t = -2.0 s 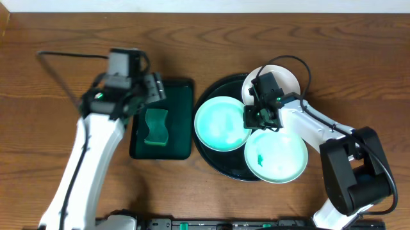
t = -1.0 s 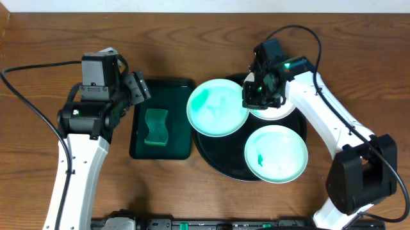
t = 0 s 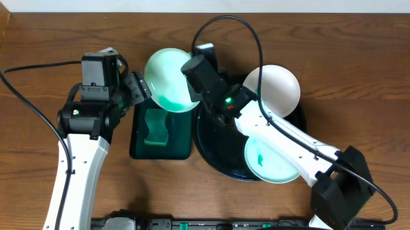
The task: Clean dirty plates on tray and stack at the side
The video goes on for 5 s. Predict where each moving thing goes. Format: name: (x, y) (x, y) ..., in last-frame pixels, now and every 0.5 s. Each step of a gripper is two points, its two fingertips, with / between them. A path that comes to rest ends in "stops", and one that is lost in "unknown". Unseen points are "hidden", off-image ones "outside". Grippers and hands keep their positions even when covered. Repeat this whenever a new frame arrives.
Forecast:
pale green plate: (172, 80) (163, 65) (153, 52) (149, 52) (149, 53) (151, 55) (166, 67) (206, 69) (322, 63) (338, 92) (335, 97)
robot's right gripper: (202, 73)/(202, 73) (190, 54)/(190, 54) (185, 43)/(185, 43) (179, 44)/(179, 44) (180, 44)/(180, 44) (180, 44)/(180, 44) (199, 63)/(199, 63) (229, 62)/(229, 62) (361, 72)/(361, 72) (370, 106)/(370, 106) (355, 110)/(363, 117)

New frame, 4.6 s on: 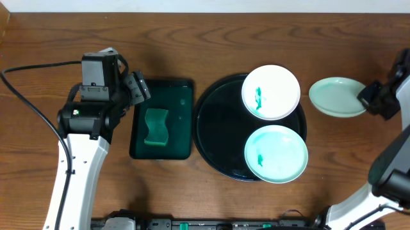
mint plate with green smear: (276, 154) (276, 154) (276, 154) (276, 154) (276, 154) (275, 154) (254, 149) (235, 141) (227, 137) stops
robot's right gripper: (366, 109)/(366, 109) (353, 111)/(363, 120) (351, 100)/(367, 112) (308, 126)/(326, 132) (304, 153)/(322, 157) (302, 161)/(306, 162) (285, 157)/(285, 157) (257, 142)/(257, 142) (251, 133)/(261, 135) (254, 128)/(260, 128) (255, 133)/(255, 133)

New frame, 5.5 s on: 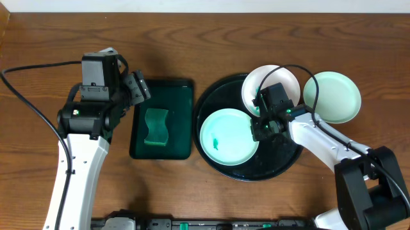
robot's left gripper: (116, 88)/(142, 79) (116, 88)/(143, 79) (116, 88)/(143, 80) (127, 110)/(152, 102) (131, 125)/(156, 117) (133, 130)/(154, 123) (139, 123)/(153, 119) (146, 121)/(156, 118) (152, 120)/(162, 117) (150, 129)/(161, 126) (149, 128)/(161, 125)

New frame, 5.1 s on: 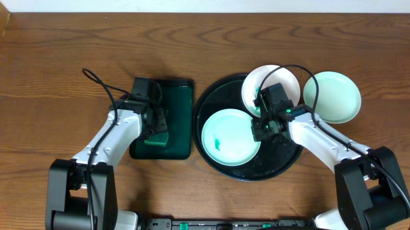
green sponge: (156, 127) (156, 127) (156, 126) (153, 122) (150, 124) (149, 125) (149, 125) (149, 124) (154, 126) (153, 119) (146, 105)
robot's left gripper: (150, 127)/(161, 125) (150, 123)/(162, 121) (156, 125)/(158, 125) (149, 113)/(150, 113) (146, 119)/(148, 119) (146, 119)/(148, 119) (146, 119)/(148, 119) (147, 118)/(149, 118) (153, 122)/(155, 122) (155, 120)/(156, 120) (144, 94)/(145, 94)
robot's right gripper: (259, 131)/(259, 131) (259, 131)/(259, 131) (259, 131)/(259, 131) (258, 131)/(262, 131) (255, 131)/(267, 130) (254, 129)/(267, 128) (257, 130)/(265, 130) (260, 130)/(260, 130) stops

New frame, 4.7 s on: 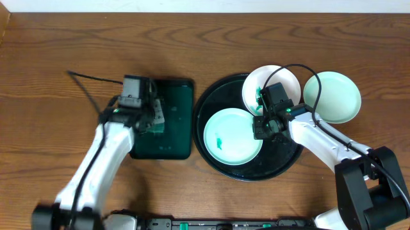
green sponge: (152, 116) (142, 97) (142, 99) (143, 100) stops
robot's left gripper: (151, 108)/(153, 108) (140, 94)/(142, 94) (141, 97)/(143, 97) (141, 98)/(143, 98) (143, 99)/(145, 99) (144, 100)/(145, 100) (144, 103)/(145, 102) (139, 86)/(141, 86) (142, 93)/(144, 93) stops

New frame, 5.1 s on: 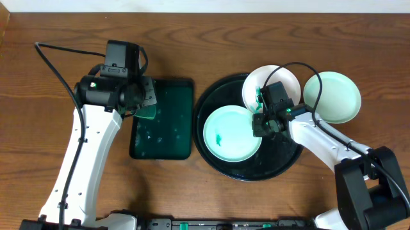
white plate with green smear: (272, 92) (272, 92) (272, 92) (272, 92) (272, 91) (273, 91) (274, 91) (278, 94) stops
green sponge: (145, 101) (145, 102) (146, 102) (147, 103) (147, 103) (147, 103) (147, 103) (147, 103) (147, 103) (147, 103) (158, 104)

